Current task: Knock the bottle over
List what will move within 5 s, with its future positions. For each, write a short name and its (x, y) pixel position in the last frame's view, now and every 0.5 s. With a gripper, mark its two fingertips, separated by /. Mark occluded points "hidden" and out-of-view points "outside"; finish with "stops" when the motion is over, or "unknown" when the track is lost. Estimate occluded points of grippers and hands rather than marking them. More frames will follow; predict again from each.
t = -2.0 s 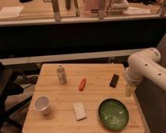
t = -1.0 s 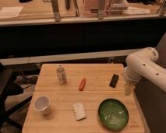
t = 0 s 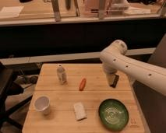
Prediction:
robot's right gripper: (111, 84)/(105, 67) (106, 80)/(99, 64) (101, 78)/(93, 62) (98, 76)/(89, 61) (95, 74)/(86, 59) (93, 73)/(83, 58) (91, 72)/(80, 58) (88, 70)/(79, 58) (86, 68)/(78, 58) (81, 64)/(79, 61) (79, 63)/(78, 62)

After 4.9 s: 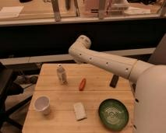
robot's right gripper: (79, 63)/(78, 62) (77, 63)/(77, 61) (75, 63)/(74, 62) (73, 63)/(72, 62) (70, 64)/(69, 63) (68, 64)/(67, 63) (65, 64)/(64, 63) (63, 64)/(62, 63) (62, 65)/(61, 64) (61, 65)/(60, 65) (60, 66)/(59, 65)

